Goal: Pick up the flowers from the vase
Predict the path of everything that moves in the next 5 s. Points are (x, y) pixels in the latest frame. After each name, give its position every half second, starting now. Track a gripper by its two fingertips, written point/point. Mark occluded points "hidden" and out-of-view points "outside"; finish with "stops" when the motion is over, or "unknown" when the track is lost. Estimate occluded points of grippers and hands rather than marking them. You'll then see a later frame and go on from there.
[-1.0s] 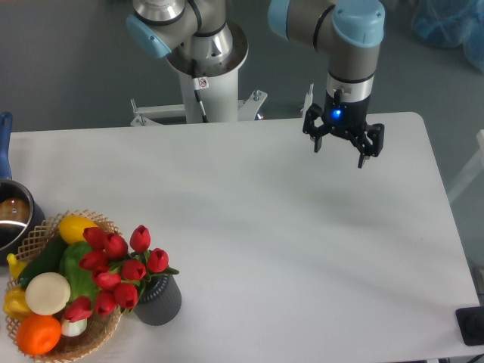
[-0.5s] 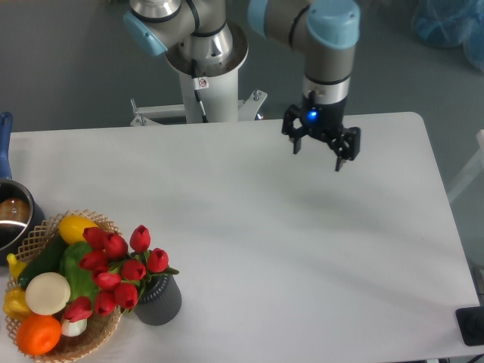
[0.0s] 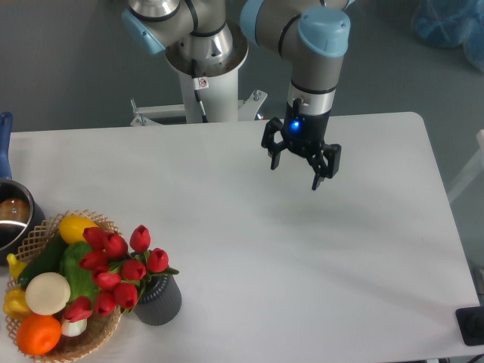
red tulip bouquet: (125, 272) (125, 272) (125, 272) (125, 272) (125, 272) (125, 272) (118, 268) (121, 276) (123, 273) (129, 259) (137, 241)
gripper: (314, 186)/(276, 168) (271, 220)/(232, 192) (253, 247)/(215, 214) (228, 279)/(194, 240) (194, 291)/(164, 249) (157, 289)/(132, 245) (139, 276)/(128, 257) (142, 275)/(133, 261) (143, 272)/(136, 260) (146, 254)/(138, 242) (149, 239)/(141, 226)

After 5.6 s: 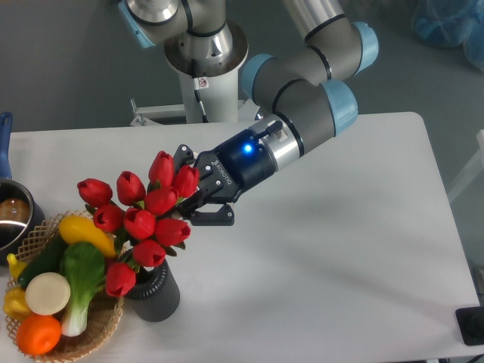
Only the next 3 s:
red tulip bouquet: (145, 219) (159, 205) (173, 191) (201, 185) (275, 210) (318, 231) (333, 234)
gripper: (154, 224)/(146, 211) (162, 215)/(154, 203) (172, 202)/(163, 190) (195, 189)/(186, 178) (280, 214)/(268, 205) (334, 230)/(324, 224) (345, 216)/(335, 213)

